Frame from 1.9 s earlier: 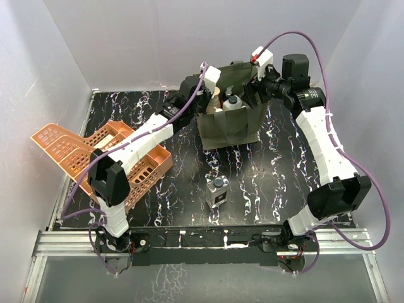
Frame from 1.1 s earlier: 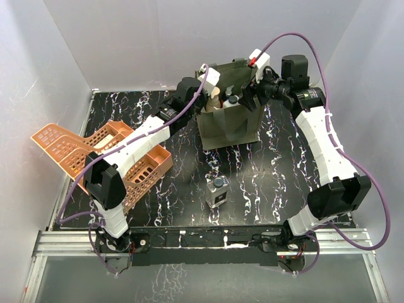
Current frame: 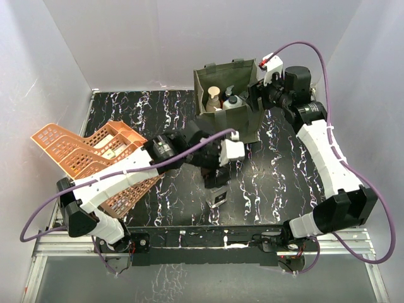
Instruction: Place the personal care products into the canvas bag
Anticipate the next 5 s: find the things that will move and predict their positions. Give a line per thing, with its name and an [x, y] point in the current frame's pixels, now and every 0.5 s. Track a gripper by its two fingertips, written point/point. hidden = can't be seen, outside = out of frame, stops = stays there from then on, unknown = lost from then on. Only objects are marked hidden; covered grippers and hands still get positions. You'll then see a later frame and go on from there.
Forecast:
clear square bottle with dark cap: [217, 193] [217, 193] [217, 193] [219, 186] [235, 149] [243, 103] hidden hidden hidden hidden hidden
robot's left gripper: [225, 159]/[228, 183] [215, 171]/[221, 195] [218, 176]/[224, 194] [218, 179]/[220, 190] [240, 132]/[244, 146] [249, 78]/[258, 90] [242, 58]/[253, 67] [231, 60]/[242, 66] [212, 58]/[224, 61] [206, 64]/[217, 67] [197, 68]/[208, 69]
robot's right gripper: [247, 99]/[264, 90] [249, 101]/[267, 91] [249, 105]/[267, 96] [250, 106]/[268, 97] [253, 88]/[272, 80] [267, 60]/[290, 57] [267, 62]/[290, 60] [272, 67]/[296, 65] [276, 67]/[299, 66] [273, 69]/[296, 67] [266, 73]/[287, 72]

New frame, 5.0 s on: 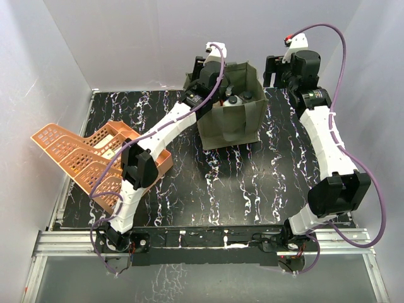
robot's left gripper: [196, 68]/[207, 69] [197, 67]/[208, 68] [193, 80]/[204, 82] [192, 77]/[202, 79] [192, 80]/[202, 82] [192, 81]/[202, 83] [192, 82]/[202, 84] [192, 81]/[204, 84] [191, 76]/[205, 80] [183, 80]/[198, 82] [184, 82]/[196, 83]
robot's right gripper: [266, 74]/[287, 72] [255, 76]/[274, 71] [244, 80]/[259, 72] [238, 84]/[252, 74] [240, 82]/[255, 74] [249, 82]/[266, 76] [255, 87]/[261, 85] [256, 87]/[258, 86] [255, 87]/[257, 86] [253, 87]/[254, 87] [252, 87]/[254, 87]

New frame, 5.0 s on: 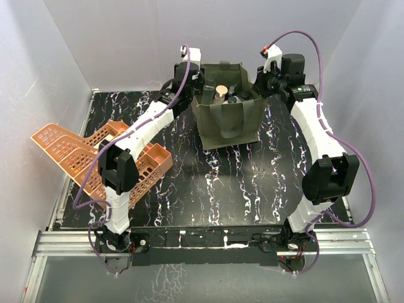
robot's left gripper: [184, 81]/[196, 82] [194, 47]/[212, 51] [204, 70]/[219, 74] [204, 77]/[219, 80] [202, 78]/[214, 79] [200, 78]/[211, 79] [195, 76]/[208, 75] [198, 74]/[212, 74] [198, 75]/[213, 77] [198, 79]/[213, 82] [200, 80]/[211, 83]

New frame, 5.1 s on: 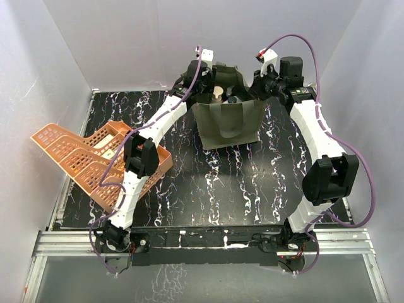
clear square bottle with dark cap: [205, 95] [204, 95] [203, 95] [203, 95] [203, 90] [205, 78] [207, 67] [208, 63] [207, 68] [203, 78] [201, 80]
robot's left gripper: [200, 81]/[210, 83] [198, 87]/[208, 88] [197, 87]/[207, 87] [200, 80]/[209, 82] [201, 72]/[210, 75] [202, 54]/[212, 58] [203, 47]/[213, 51] [204, 42]/[214, 46] [202, 48]/[212, 52] [200, 59]/[210, 62] [197, 60]/[208, 62]
robot's right gripper: [249, 91]/[250, 90] [248, 91]/[249, 90] [248, 91]/[249, 90] [248, 91]/[249, 90] [248, 91]/[249, 90] [248, 91]/[249, 90] [244, 84]/[251, 81] [227, 69]/[241, 59] [226, 70]/[239, 61] [232, 71]/[247, 62] [239, 74]/[254, 66]

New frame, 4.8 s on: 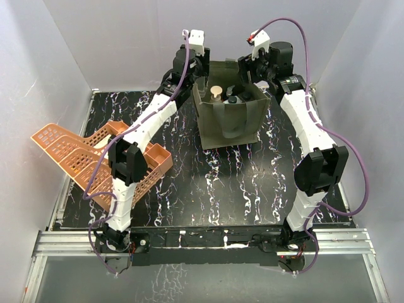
clear square bottle with dark cap: [201, 80] hidden hidden [202, 98] [203, 98] [204, 97] stops
robot's left gripper: [195, 57]/[206, 59] [200, 70]/[211, 72] [196, 81]/[207, 82] [193, 79]/[203, 79] [193, 78]/[205, 78] [190, 65]/[206, 65] [174, 74]/[192, 72] [171, 73]/[187, 69] [180, 78]/[189, 75] [186, 81]/[189, 80] [191, 78]/[192, 78]
robot's right gripper: [239, 73]/[254, 65] [236, 75]/[250, 67] [235, 76]/[249, 68] [240, 80]/[254, 72] [247, 82]/[251, 80] [248, 81]/[250, 80] [248, 81]/[249, 81] [248, 81]/[249, 81] [247, 82]/[249, 81] [247, 82]/[249, 81] [236, 65]/[251, 55]

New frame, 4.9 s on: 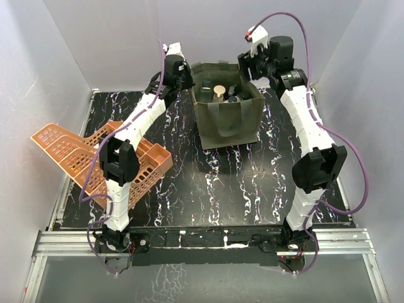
robot's left gripper: [190, 78]/[191, 78] [194, 79]/[195, 79] [197, 80]/[198, 80] [200, 81]/[201, 81] [206, 84]/[206, 84] stops
robot's right gripper: [239, 71]/[253, 63] [211, 69]/[222, 59] [203, 80]/[214, 74] [204, 85]/[214, 80] [203, 85]/[214, 81] [208, 84]/[211, 82] [206, 86]/[207, 85] [208, 75]/[209, 74] [209, 82]/[210, 81] [208, 89]/[209, 88] [207, 90]/[208, 89]

